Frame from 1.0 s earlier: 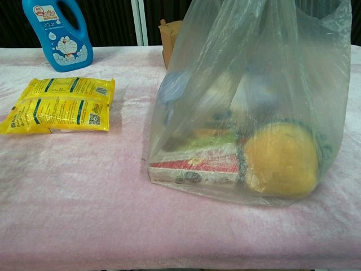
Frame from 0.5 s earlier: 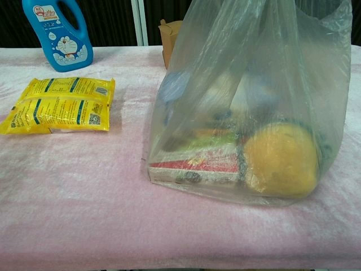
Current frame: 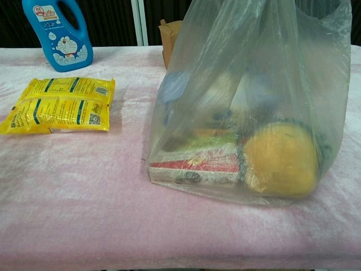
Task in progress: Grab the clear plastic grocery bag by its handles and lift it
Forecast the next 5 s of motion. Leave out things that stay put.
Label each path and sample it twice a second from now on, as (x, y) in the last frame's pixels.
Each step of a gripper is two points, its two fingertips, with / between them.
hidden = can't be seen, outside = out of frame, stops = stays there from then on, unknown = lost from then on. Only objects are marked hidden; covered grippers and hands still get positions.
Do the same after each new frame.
clear plastic grocery bag with groceries: (250, 102) (250, 102) (250, 102) (248, 102) (245, 103) (241, 104) (243, 103) (242, 103) (245, 101) (246, 99) (220, 84)
black robot gripper: outside outside (342, 15)/(344, 11) (322, 5)/(324, 2) (278, 12)/(280, 6) (234, 14)/(236, 8) (204, 6)/(207, 1) (188, 5)/(191, 1) outside outside outside

